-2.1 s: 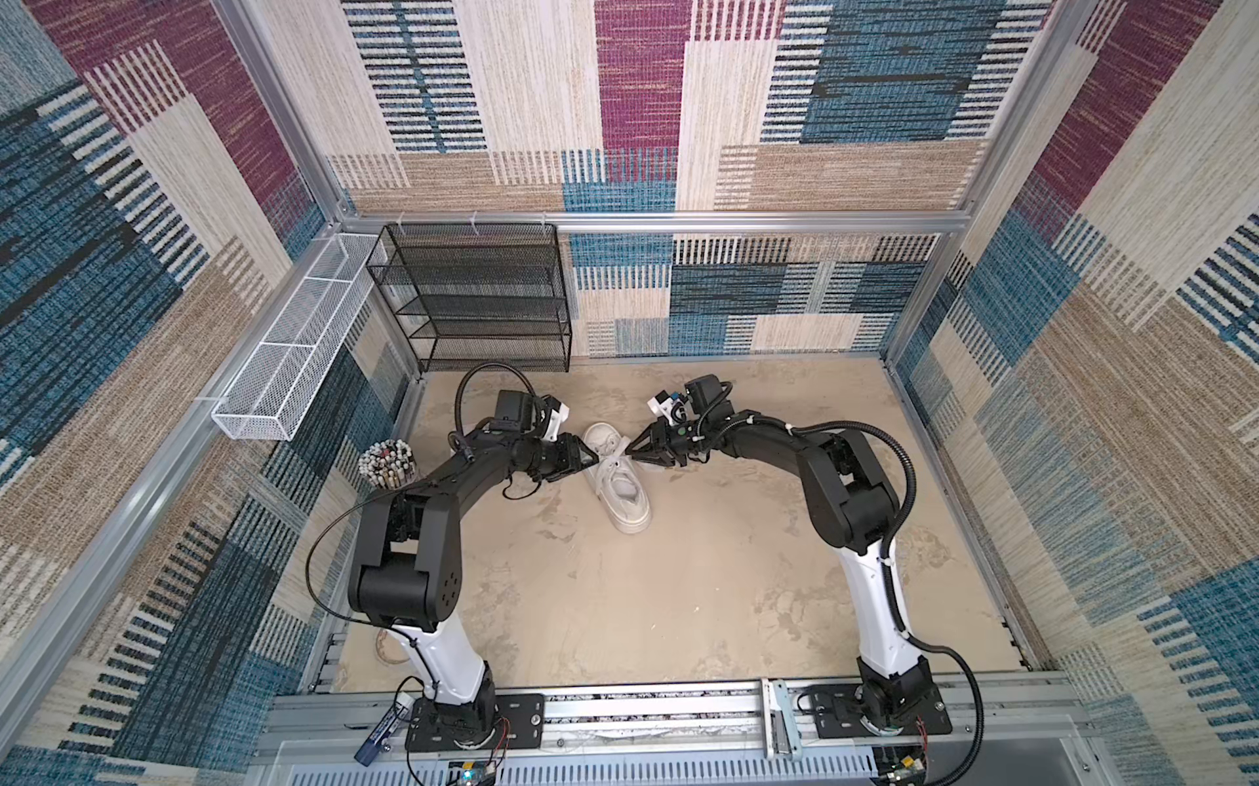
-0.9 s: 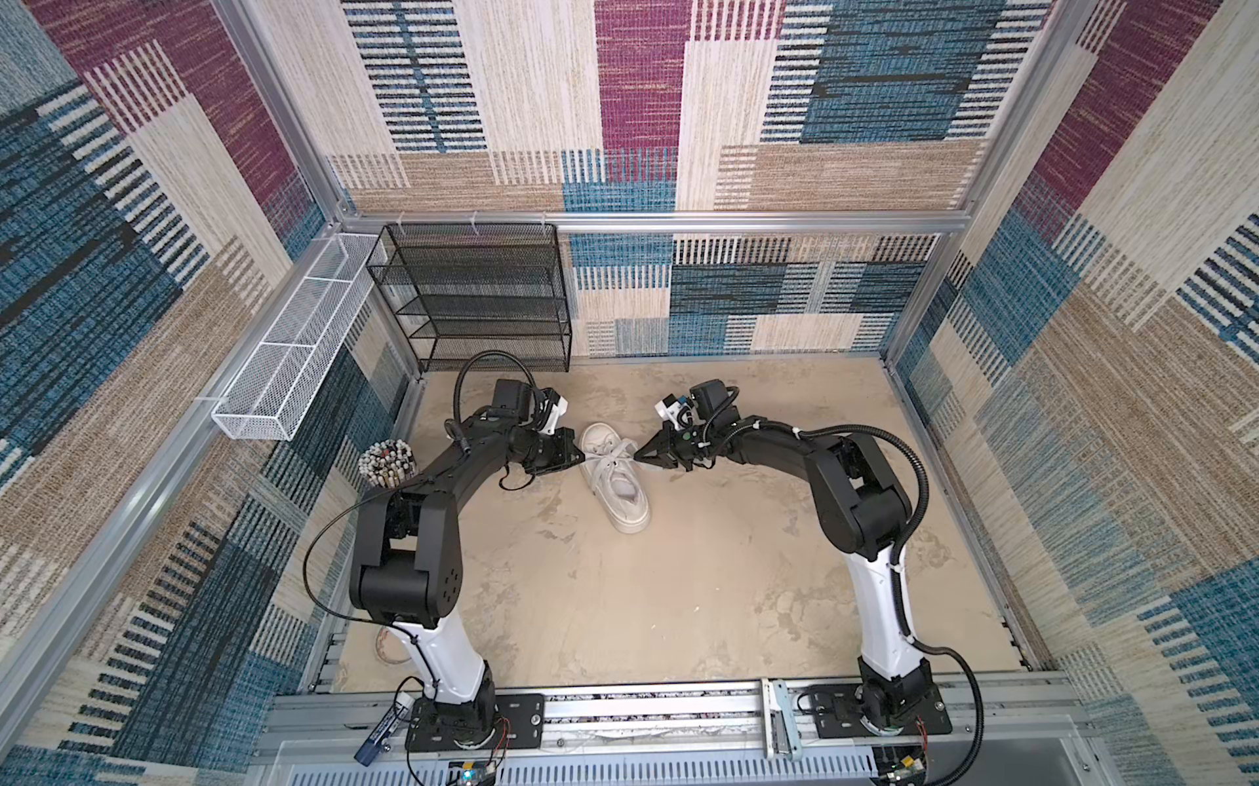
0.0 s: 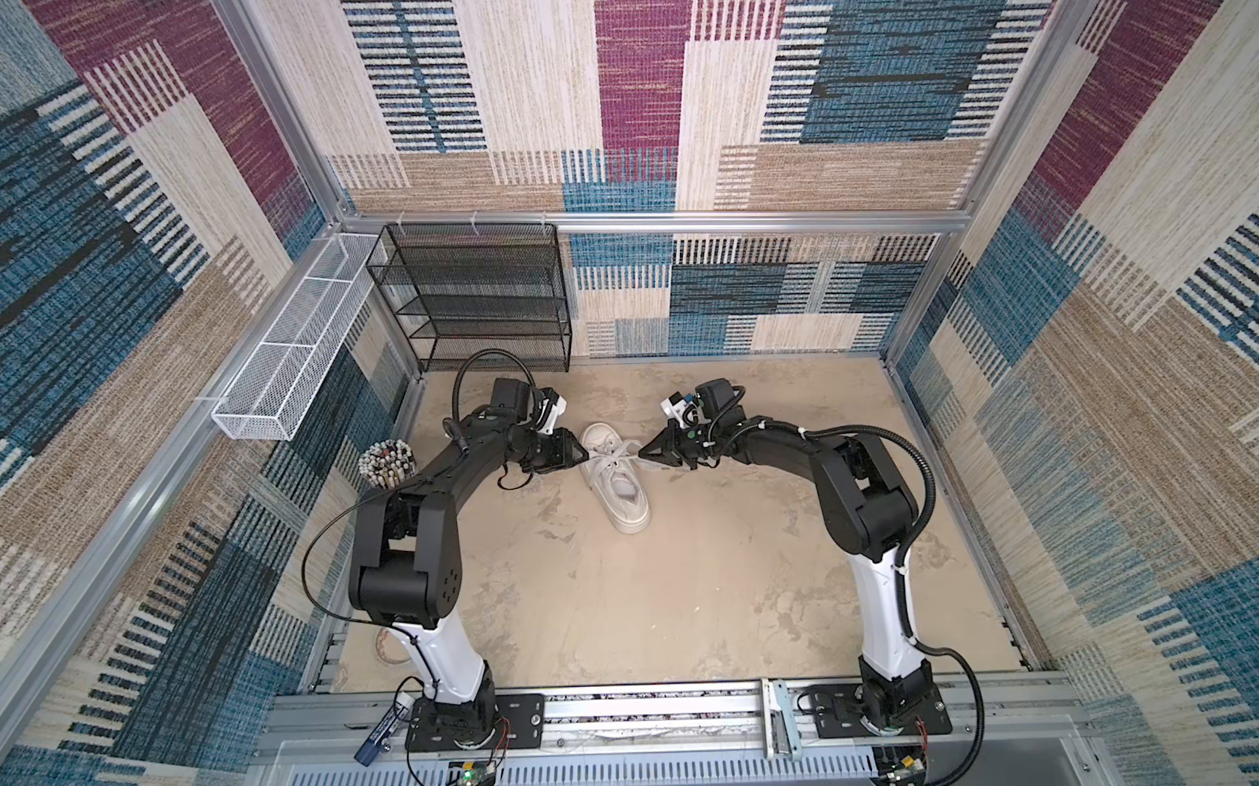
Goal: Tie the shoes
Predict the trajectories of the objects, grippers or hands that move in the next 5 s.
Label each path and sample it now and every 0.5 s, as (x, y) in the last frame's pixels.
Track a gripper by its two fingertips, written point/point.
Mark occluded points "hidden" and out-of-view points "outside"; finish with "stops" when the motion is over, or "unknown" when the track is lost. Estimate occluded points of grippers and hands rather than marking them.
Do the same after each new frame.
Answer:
robot's left gripper: (574, 460)/(588, 457) (580, 465)/(598, 459) (580, 462)/(581, 462) (578, 469)/(578, 469) (579, 475)/(580, 475) (561, 469)/(591, 452) (591, 450)/(616, 432) (592, 435)/(617, 418) (572, 457)/(603, 441) (578, 491)/(610, 475) (584, 495)/(616, 479)
robot's right gripper: (641, 454)/(641, 454) (640, 453)/(640, 453) (641, 455)/(641, 455) (646, 455)/(646, 456) (650, 457)/(650, 457) (654, 448)/(666, 456) (660, 464)/(673, 473) (670, 468)/(680, 476) (678, 478)/(690, 479) (667, 492)/(681, 489) (675, 492)/(675, 492)

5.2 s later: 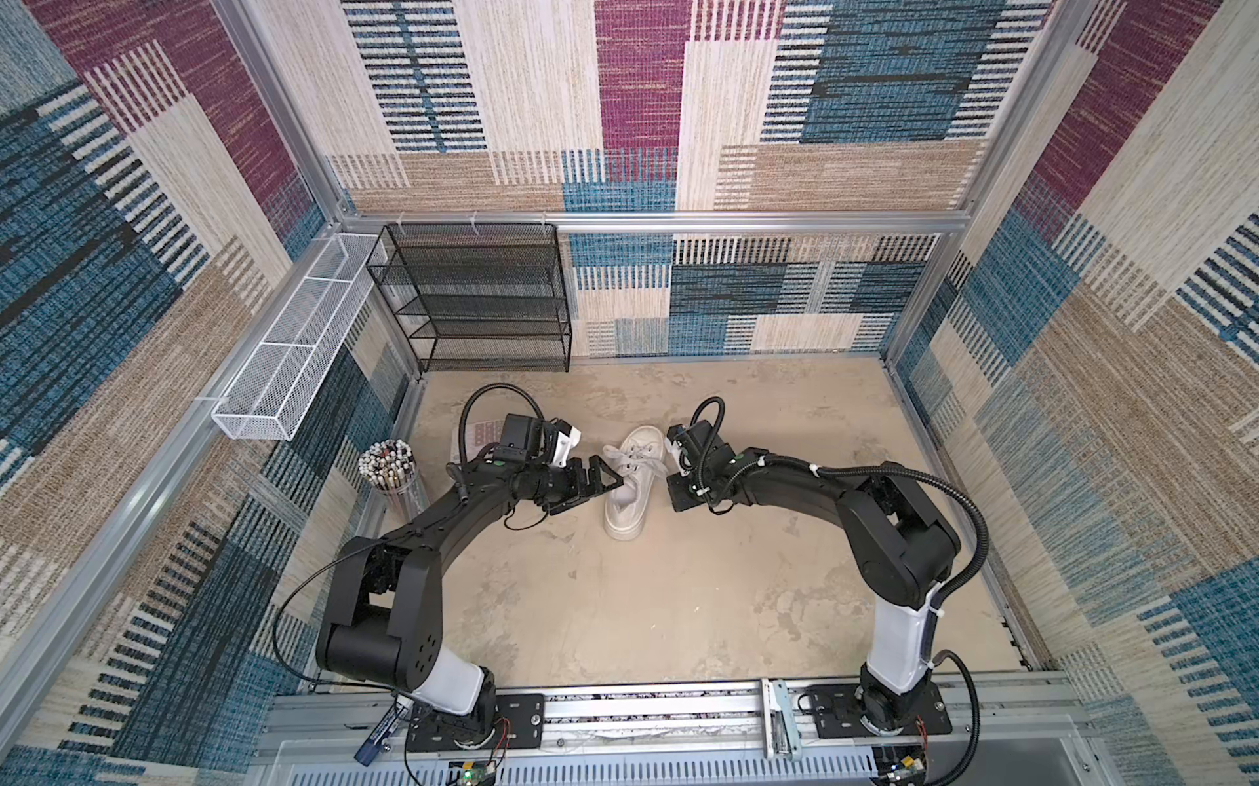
robot's left gripper: (589, 497)/(621, 482) (603, 501)/(635, 487) (615, 504)/(647, 489) (616, 496)/(648, 482) (595, 475)/(627, 460) (593, 479)/(625, 465) (593, 476)/(626, 462) (605, 443)/(637, 430) (627, 447)/(643, 440) (631, 445)/(652, 442) (635, 435)/(654, 442)
robot's right gripper: (676, 493)/(676, 492) (675, 514)/(675, 514) (672, 527)/(673, 527) (670, 527)/(683, 523) (659, 486)/(673, 484) (668, 470)/(669, 470) stops

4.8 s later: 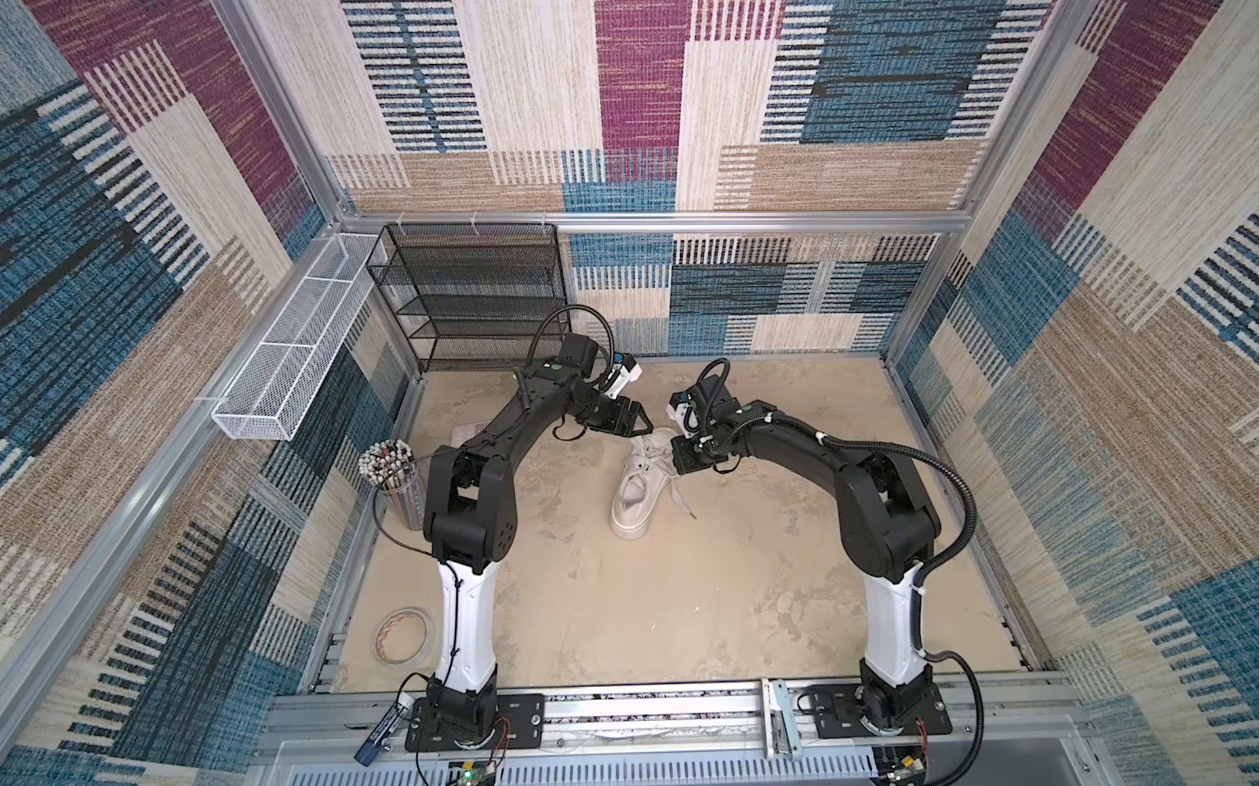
robot's left gripper: (630, 426)/(652, 430) (640, 442)/(644, 444) (626, 439)/(627, 440) (615, 436)/(630, 434) (615, 419)/(646, 423) (628, 432)/(638, 436) (625, 435)/(637, 438) (628, 438)/(629, 438) (617, 438)/(617, 438) (600, 433)/(621, 435) (611, 439)/(620, 439)

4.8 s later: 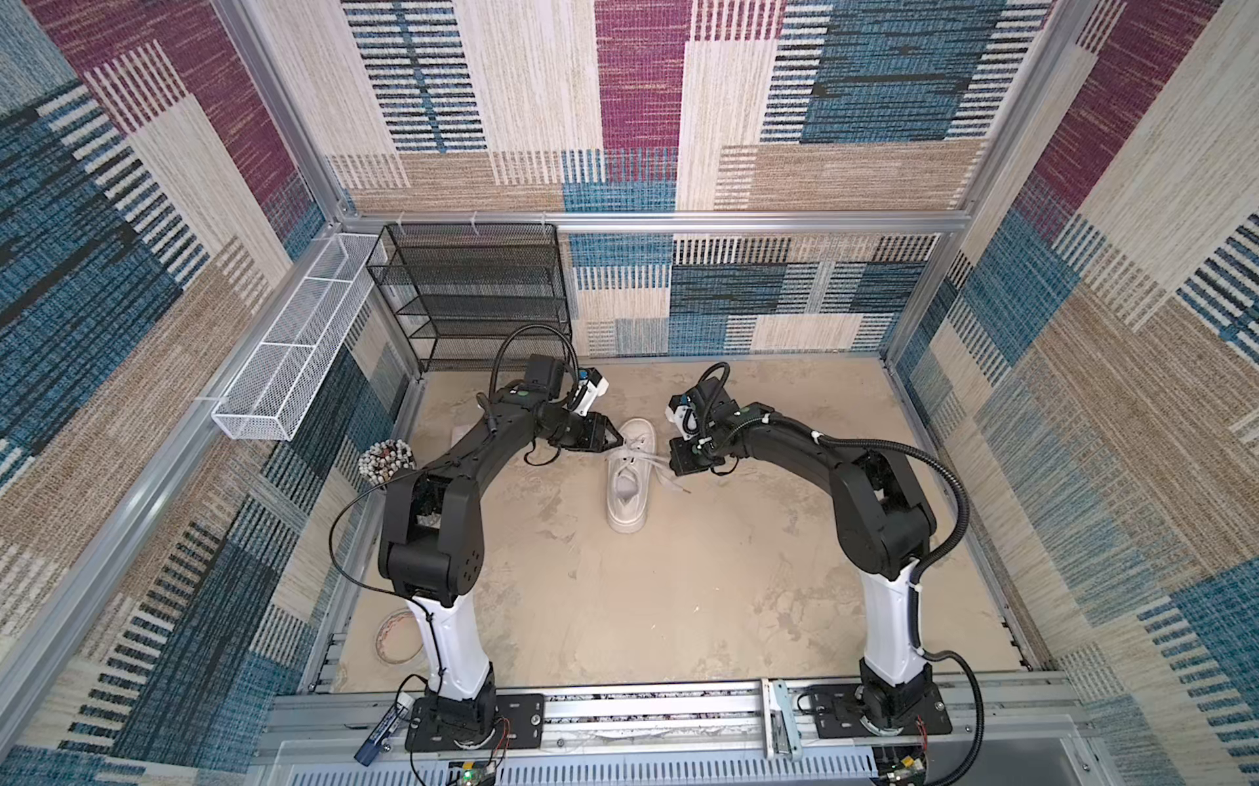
robot's left gripper: (607, 442)/(621, 442) (608, 440)/(624, 439) (615, 446)/(618, 446) (615, 446)/(616, 446) (609, 444)/(609, 444) (593, 449)/(593, 449) (588, 455)/(609, 455) (607, 448)/(614, 447) (604, 446)/(613, 445) (607, 443)/(607, 443) (595, 447)/(595, 447)
robot's right gripper: (672, 466)/(673, 466) (672, 466)/(672, 466) (667, 446)/(679, 445) (629, 452)/(629, 452) stops

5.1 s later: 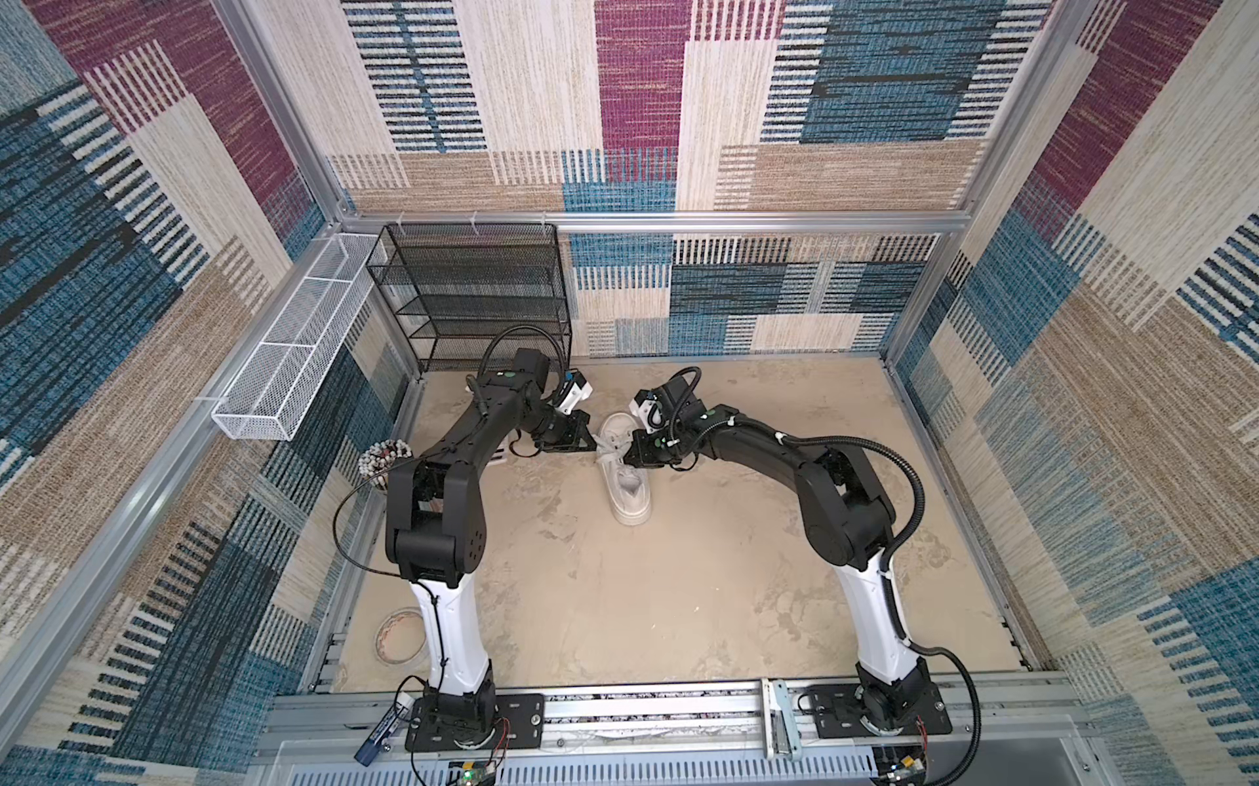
robot's left gripper: (594, 448)/(594, 448) (574, 446)/(590, 445) (557, 447)/(573, 443) (559, 457)/(576, 452) (600, 447)/(615, 441) (603, 440)/(618, 433) (596, 433)/(612, 427) (606, 416)/(624, 411) (595, 429)/(611, 425) (580, 446)/(595, 443) (593, 445)/(601, 442)
robot's right gripper: (628, 460)/(628, 460) (629, 430)/(636, 431) (602, 437)/(608, 437) (587, 439)/(594, 439) (635, 435)/(643, 436) (636, 438)/(646, 441) (657, 442)/(669, 444) (670, 464)/(682, 462) (657, 444)/(669, 441) (622, 427)/(629, 426) (609, 438)/(609, 438)

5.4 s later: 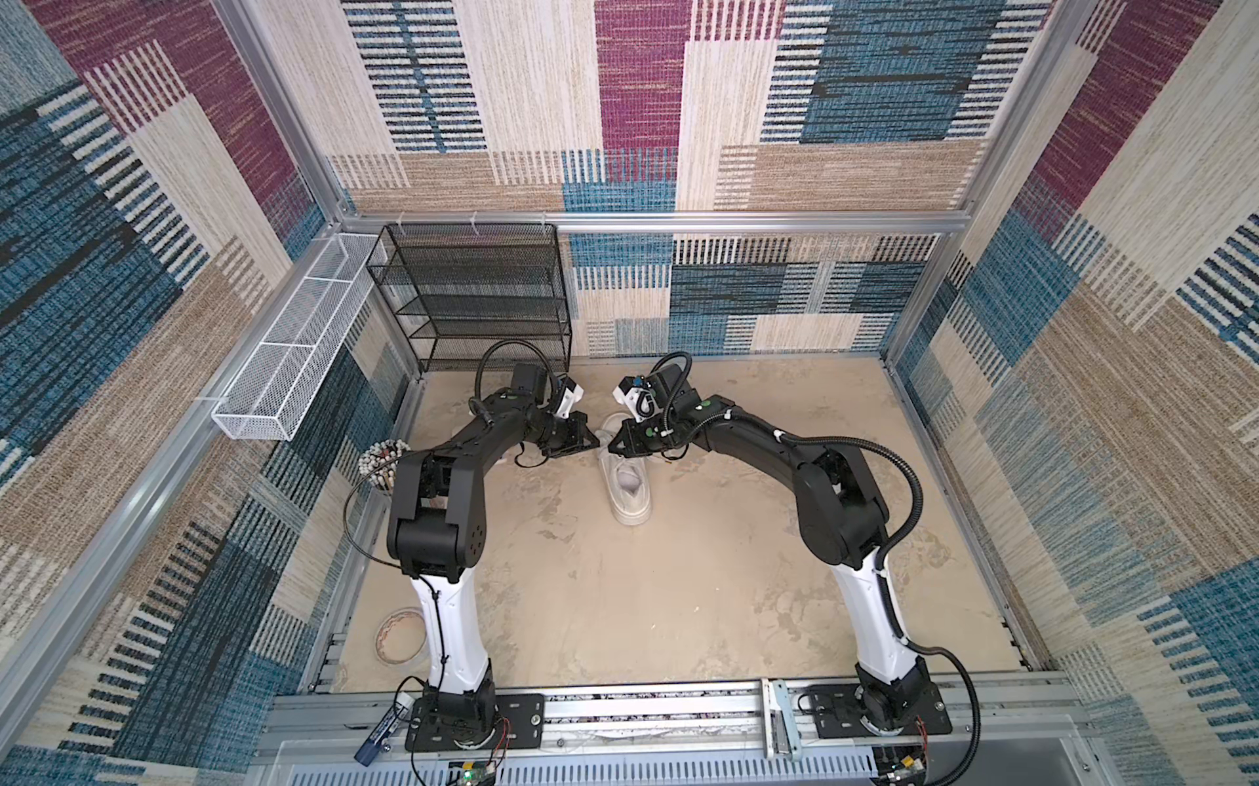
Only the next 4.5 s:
robot's left gripper: (598, 444)/(599, 444) (584, 437)/(584, 437) (585, 448)/(602, 444) (593, 448)/(605, 444) (603, 445)/(603, 444) (586, 435)/(587, 435) (573, 437)/(589, 435) (591, 426)/(606, 423) (598, 443)/(613, 440) (587, 441)/(605, 438)
robot's right gripper: (609, 449)/(609, 449) (612, 454)/(612, 454) (613, 453)/(613, 453) (613, 453)/(613, 453) (613, 454)/(613, 454) (614, 454)/(615, 454) (615, 443)/(620, 443) (631, 433)/(637, 434) (631, 447)/(636, 449) (652, 441)/(662, 443)

